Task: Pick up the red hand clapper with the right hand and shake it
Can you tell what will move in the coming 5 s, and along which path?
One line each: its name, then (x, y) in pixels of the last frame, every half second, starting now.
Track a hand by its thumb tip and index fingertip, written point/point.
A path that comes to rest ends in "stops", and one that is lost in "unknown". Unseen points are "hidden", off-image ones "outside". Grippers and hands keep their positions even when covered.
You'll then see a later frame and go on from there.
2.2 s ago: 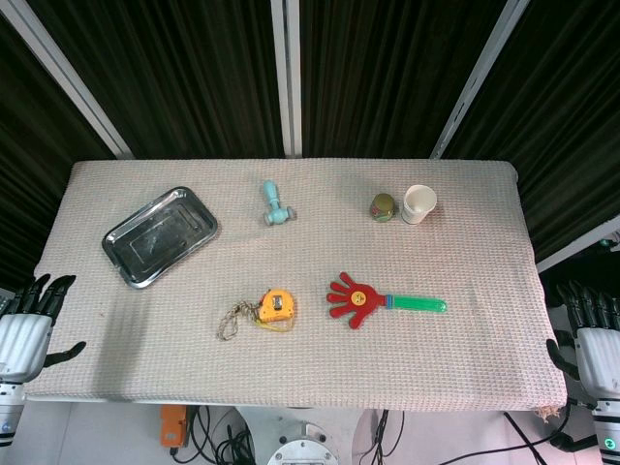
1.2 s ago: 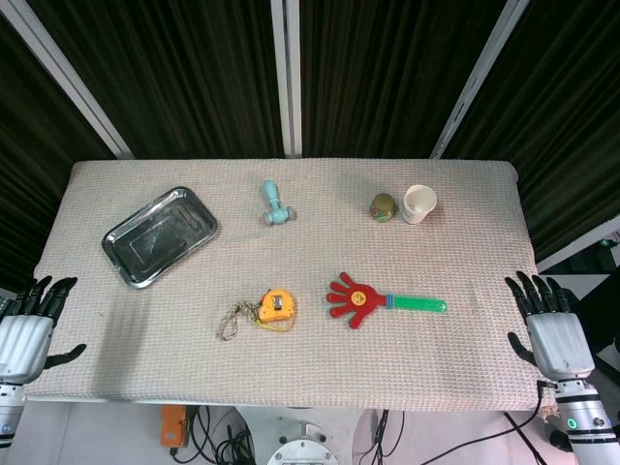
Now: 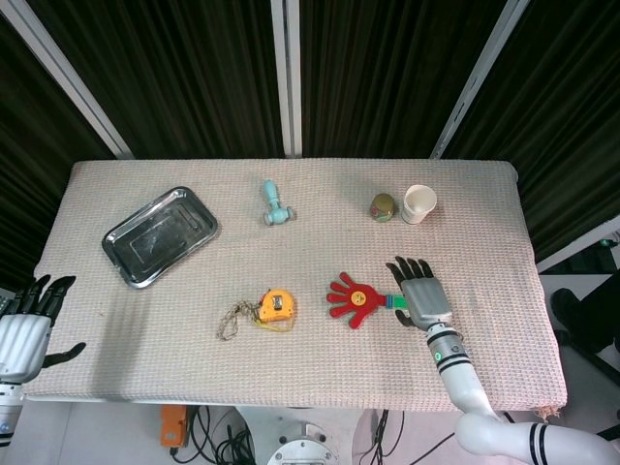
red hand clapper with green handle: (379, 301) (379, 301) (379, 300) (378, 298) (377, 293) (381, 286) (383, 277) (376, 266) (377, 271) (380, 281) (386, 281)
right robot hand: (397, 312)/(387, 264) (383, 308)/(375, 278) (381, 306)/(376, 286) (381, 303)/(376, 287) (380, 299)/(375, 283) (381, 293)/(378, 277) (385, 285)/(384, 269) (383, 277)/(385, 260) (383, 280)/(382, 263) (383, 286)/(380, 270) (387, 287)/(383, 270)

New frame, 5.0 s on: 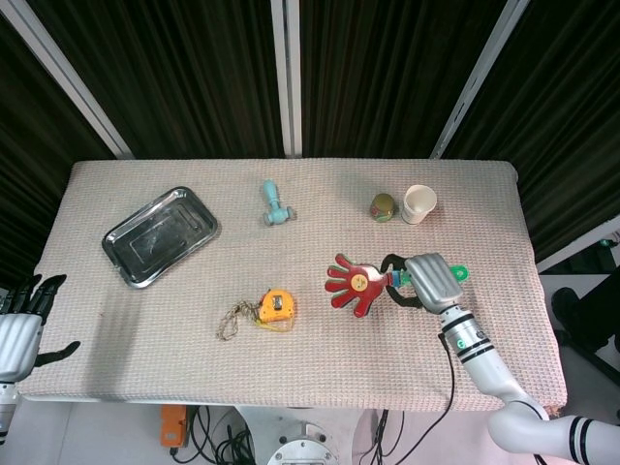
red hand clapper with green handle: (386, 281) (399, 240) (427, 235) (380, 277) (378, 267) (421, 222) (388, 243) (374, 259) (357, 263) (344, 263) (341, 263)
right robot hand: (387, 287)/(383, 270) (415, 268)/(411, 235) (412, 267)/(416, 244) (391, 282)/(387, 264) (385, 275)/(383, 257) (404, 259)/(408, 234) (393, 263)/(394, 238) (379, 268)/(377, 250) (360, 270)/(358, 254) (352, 278)/(356, 232) (416, 300)/(422, 236)

